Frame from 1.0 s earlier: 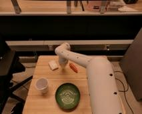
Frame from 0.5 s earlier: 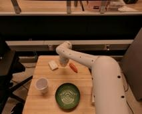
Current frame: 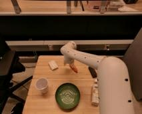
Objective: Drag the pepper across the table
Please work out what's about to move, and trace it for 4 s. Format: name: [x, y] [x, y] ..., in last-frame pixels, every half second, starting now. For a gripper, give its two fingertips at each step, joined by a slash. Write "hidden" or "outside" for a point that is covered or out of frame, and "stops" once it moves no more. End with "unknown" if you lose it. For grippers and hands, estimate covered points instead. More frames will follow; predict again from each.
red pepper: [73, 68] [73, 68] [74, 68] [74, 68] [72, 68] [73, 69] [75, 69] [75, 70] [76, 70]
robot's right gripper: [73, 67]/[60, 65] [75, 67]/[63, 66] [77, 68]/[65, 67] [75, 69]/[68, 68] [72, 68]/[71, 68] [73, 69]/[72, 68] [74, 69]/[73, 69] [74, 69]/[73, 69] [75, 70]/[74, 69]

